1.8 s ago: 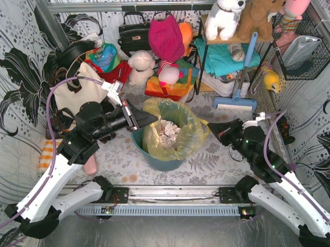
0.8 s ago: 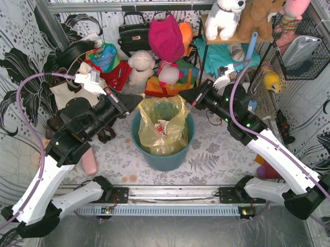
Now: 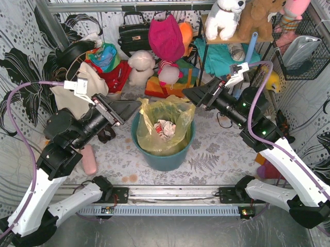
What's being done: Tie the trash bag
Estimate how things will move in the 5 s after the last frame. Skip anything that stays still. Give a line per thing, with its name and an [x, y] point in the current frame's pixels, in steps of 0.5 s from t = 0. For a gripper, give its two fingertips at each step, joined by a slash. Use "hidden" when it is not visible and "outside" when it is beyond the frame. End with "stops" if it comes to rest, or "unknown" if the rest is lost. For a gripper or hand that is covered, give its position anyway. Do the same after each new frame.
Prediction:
yellow plastic trash bag: [165, 126] [168, 125] [168, 125] [166, 125] [167, 125] [168, 124] [166, 124] [167, 121] stops
robot's left gripper: [136, 101]/[142, 102] [153, 110]/[157, 113] [158, 117]/[162, 119] [158, 117]/[162, 119] [158, 117]/[162, 119] [159, 117]/[163, 119] [159, 116]/[163, 118] [151, 85]/[155, 88] [138, 83]/[144, 86] [144, 106]/[149, 112] [165, 107]/[169, 111]
robot's right gripper: [183, 90]/[191, 91] [192, 96]/[203, 97] [199, 103]/[212, 106] [186, 105]/[193, 110] [198, 100]/[204, 105] [196, 115]/[204, 123] [187, 99]/[190, 104] [185, 70]/[188, 67] [189, 74]/[194, 67] [183, 82]/[190, 76] [184, 82]/[190, 76]

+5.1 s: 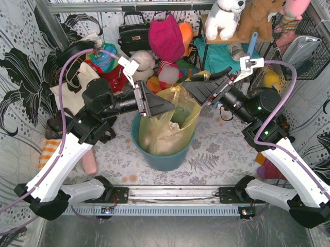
yellow plastic trash bag: [169, 120] [172, 120] [171, 117] [170, 119] [169, 120] [169, 122] [167, 122] [168, 122] [169, 122] [172, 110] [170, 112]
teal trash bin: [163, 136] [163, 136] [169, 137] [169, 137] [169, 137] [169, 137] [169, 137] [169, 137] [169, 137] [169, 131] [169, 130]
robot's left gripper: [170, 103]/[174, 106] [172, 88]/[174, 89] [138, 74]/[138, 74] [117, 92]/[117, 92] [110, 94]/[110, 94] [136, 85]/[140, 88] [117, 98]/[124, 101] [133, 119]/[141, 121] [145, 100]/[152, 103] [146, 57]/[155, 62] [154, 82]/[163, 85]
robot's right gripper: [184, 82]/[190, 76] [183, 79]/[189, 74] [205, 57]/[205, 57] [220, 71]/[220, 71] [233, 76]/[233, 76] [191, 72]/[196, 67] [192, 80]/[198, 72] [191, 80]/[199, 72] [184, 82]/[191, 75] [195, 58]/[202, 51] [179, 74]/[186, 71]

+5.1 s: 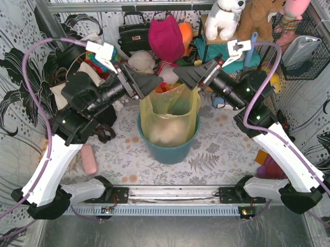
robot's left gripper: [153, 75]/[161, 78] [148, 77]/[156, 81] [149, 82]/[157, 85] [150, 80]/[155, 83] [145, 78]/[150, 81] [139, 69]/[145, 72] [138, 86]/[147, 89] [119, 97]/[127, 104] [154, 111]/[159, 117] [159, 115]/[160, 124] [198, 127]/[208, 141]
robot's right gripper: [175, 68]/[182, 64] [183, 68]/[188, 63] [184, 79]/[190, 75] [189, 69]/[191, 68] [187, 70]/[189, 68] [187, 57]/[188, 56] [187, 72]/[191, 70] [198, 76]/[206, 72] [204, 73]/[212, 71] [204, 70]/[210, 69] [204, 72]/[208, 71]

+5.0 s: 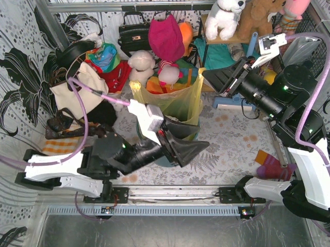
robot's left gripper: [199, 126]/[209, 141] [194, 107]/[212, 119] [177, 77]/[194, 90] [191, 77]/[206, 93] [195, 71]/[205, 83] [202, 79]/[202, 79] [202, 79]/[202, 79] [203, 80]/[203, 80] [203, 80]/[204, 82] stops
robot's right gripper: [204, 72]/[208, 71] [202, 72]/[202, 72] [202, 70]/[202, 70] [200, 73]/[200, 73] [197, 78]/[197, 78] [198, 78]/[201, 77] [200, 77]/[202, 76] [197, 74]/[197, 74] [199, 67]/[199, 67] [200, 70]/[205, 69] [200, 74]/[205, 73]

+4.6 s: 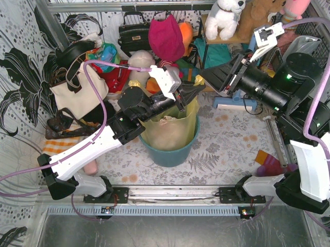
yellow plastic trash bag: [168, 116] [168, 116] [168, 116] [168, 116] [168, 116] [168, 116] [168, 115] [168, 117] [168, 121] [168, 124] [167, 124]
robot's left gripper: [203, 82]/[204, 82] [203, 82]/[204, 83] [201, 79]/[205, 86] [198, 67]/[207, 80] [202, 69]/[208, 77] [201, 69]/[207, 78] [199, 71]/[203, 77] [202, 74]/[202, 74] [193, 91]/[193, 91] [189, 110]/[189, 110] [189, 115]/[189, 115]
robot's right gripper: [201, 71]/[205, 70] [200, 74]/[204, 73] [201, 74]/[201, 74] [201, 72]/[201, 72] [200, 68]/[200, 68] [199, 68]/[199, 68] [199, 68]/[199, 68] [197, 69]/[199, 68] [188, 68]/[194, 64] [158, 81]/[161, 70] [149, 90]/[147, 74]

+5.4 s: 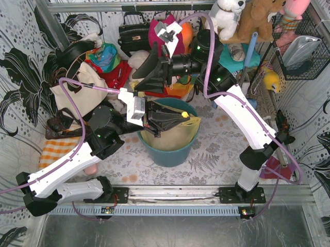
robot's left gripper: [189, 116]/[189, 116] [190, 116]/[190, 116] [192, 113]/[192, 113] [188, 101]/[188, 101] [183, 94]/[183, 94] [175, 92]/[175, 92] [175, 91]/[175, 91] [170, 90]/[170, 90] stops
robot's right gripper: [135, 87]/[133, 76] [132, 84]/[132, 82] [134, 73]/[134, 73] [152, 75]/[152, 75] [177, 83]/[177, 83] [181, 97]/[181, 97] [181, 107]/[181, 107] [185, 104]/[185, 104] [170, 118]/[170, 118] [156, 129]/[156, 129] [162, 124]/[162, 124]

